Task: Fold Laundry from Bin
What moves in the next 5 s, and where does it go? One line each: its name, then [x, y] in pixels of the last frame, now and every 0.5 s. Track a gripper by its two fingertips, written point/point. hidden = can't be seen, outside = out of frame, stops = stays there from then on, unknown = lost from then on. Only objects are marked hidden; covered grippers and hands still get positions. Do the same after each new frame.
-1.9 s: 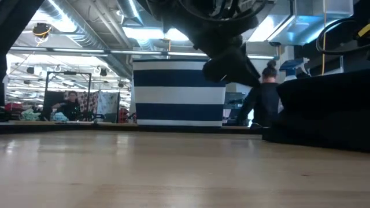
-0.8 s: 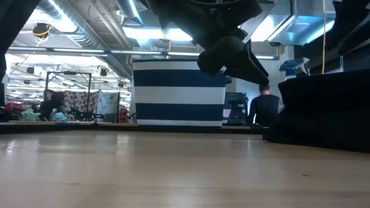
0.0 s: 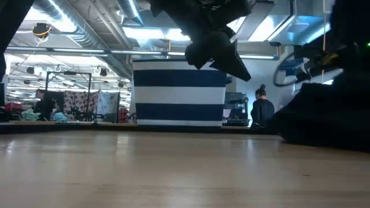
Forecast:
folded black garment: [328, 117] [322, 122] [310, 124] [304, 123] [308, 126] [310, 126] [312, 126] [321, 124] stops
robot's left gripper: [247, 74]/[247, 74] [231, 43]/[231, 43] [196, 34]/[196, 34] [186, 31]/[186, 31] [190, 30]/[190, 30] [190, 29]/[190, 29] [193, 19]/[193, 19] [193, 20]/[193, 20] outside [169, 34]/[169, 34] [161, 40]/[162, 42]
robot's right gripper: [361, 104]/[361, 104] [361, 130]/[361, 130] [299, 121]/[299, 121] [271, 78]/[271, 78] [302, 104]/[302, 104] [283, 83]/[283, 83] [284, 110]/[284, 110] [317, 115]/[317, 115] [278, 69]/[278, 69] [236, 47]/[236, 47] [211, 45]/[214, 45]

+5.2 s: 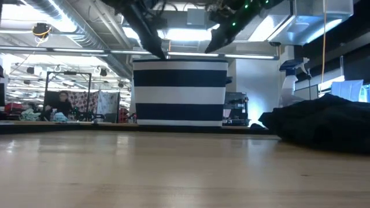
turquoise shorts with white lining: hidden hidden hidden hidden hidden hidden hidden hidden hidden [155, 51] [143, 35]
robot's left gripper: [162, 54]/[164, 57] [159, 67]/[160, 70] [159, 70]/[159, 71] [164, 60]/[164, 60] [162, 56]/[162, 56] [164, 29]/[164, 33] [143, 46]/[145, 45] [144, 71]/[144, 70] [141, 81]/[141, 81] [147, 25]/[147, 25] outside
robot's right gripper: [205, 49]/[208, 48] [205, 65]/[208, 64] [205, 68]/[206, 68] [207, 69]/[208, 69] [211, 50]/[211, 52] [212, 50]/[211, 52] [212, 50]/[211, 52] [210, 49]/[210, 51] [210, 49]/[210, 51] [208, 49]/[209, 50] [205, 46]/[207, 46]

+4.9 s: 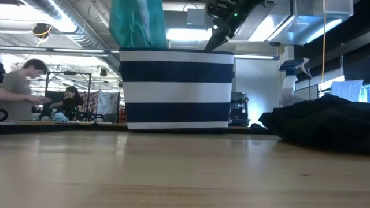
navy and white striped bin: [177, 90] [180, 91] [178, 87] [177, 86] [176, 85] [176, 85] [174, 85] [164, 86] [156, 87] stops
turquoise shorts with white lining: [142, 36] [146, 30] [139, 21] [101, 25] [78, 40] [78, 71] [77, 97] [71, 105] [67, 110] [69, 103] [72, 96]
robot's left gripper: outside outside outside outside outside outside outside outside outside [38, 2]/[37, 1] [70, 0]/outside
robot's right gripper: [204, 46]/[206, 46] [209, 49]/[211, 49] [210, 50]/[213, 50] [209, 49]/[212, 50] [197, 37]/[199, 40] [188, 16]/[187, 20] [188, 41]/[186, 39] [169, 59]/[170, 56] [177, 74]/[180, 72] [153, 64]/[153, 62] [155, 71]/[159, 68]

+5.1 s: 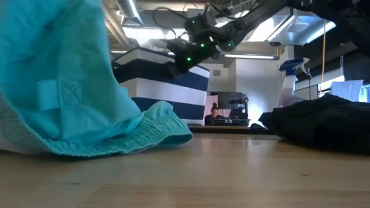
turquoise shorts with white lining: [72, 94] [79, 96] [85, 98] [91, 99] [91, 99] [91, 99] [92, 100] [92, 102] [95, 106] [105, 102] [120, 91]
robot's left gripper: [77, 3]/[76, 3] [119, 15]/[118, 14] [134, 10]/[132, 6] outside [2, 40]/outside [2, 56]/outside [56, 42]/[39, 44] [70, 68]/[55, 75] [86, 74]/[78, 83] [95, 61]/[95, 61] outside
robot's right gripper: [160, 72]/[164, 70] [174, 66]/[176, 64] [211, 72]/[212, 72] [212, 55]/[212, 56] [203, 51]/[204, 53] [200, 55]/[201, 56] [194, 47]/[196, 49] [197, 50]/[198, 52] [197, 51]/[198, 53] [195, 44]/[195, 47] [194, 47]/[196, 48]

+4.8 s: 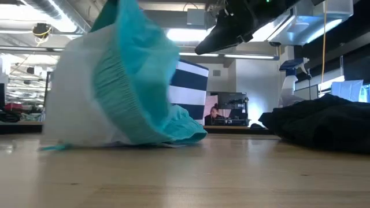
turquoise shorts with white lining: [118, 90] [123, 92] [115, 101] [109, 99] [101, 103] [101, 104] [100, 104] [105, 103] [140, 84] [166, 61] [181, 72]
robot's left gripper: [120, 6]/[120, 6] [113, 18]/[113, 18] [92, 43]/[92, 43] [91, 34]/[91, 34] [96, 44]/[96, 44] [96, 48]/[96, 48] [96, 48]/[96, 48] [96, 49]/[96, 49] [100, 34]/[100, 34] [97, 30]/[97, 29] [107, 33]/[105, 32]
robot's right gripper: [194, 46]/[196, 47] [193, 46]/[195, 47] [195, 51]/[197, 51] [209, 96]/[209, 95] [188, 115]/[187, 110] [182, 125]/[179, 107] [171, 127]/[172, 108] [172, 113]/[173, 103] [191, 45]/[191, 45] outside outside

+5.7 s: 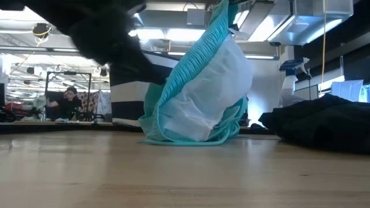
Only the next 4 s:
turquoise shorts with white lining: [201, 88] [200, 88] [197, 88] [188, 87] [180, 85] [176, 85] [164, 96] [158, 102] [157, 105]
robot's left gripper: [159, 78]/[162, 80] [163, 91]/[171, 90] [150, 107]/[153, 108] [133, 76]/[133, 76] [113, 35]/[113, 35] [113, 38]/[113, 38] [119, 36]/[119, 36] [120, 40]/[120, 40] [121, 44]/[121, 44]
robot's right gripper: outside outside [226, 1]/[226, 1] [227, 6]/[227, 6] [220, 10]/[220, 10] [236, 58]/[237, 58] [220, 83]/[229, 85] [203, 119]/[219, 124] [204, 113]/[221, 120]

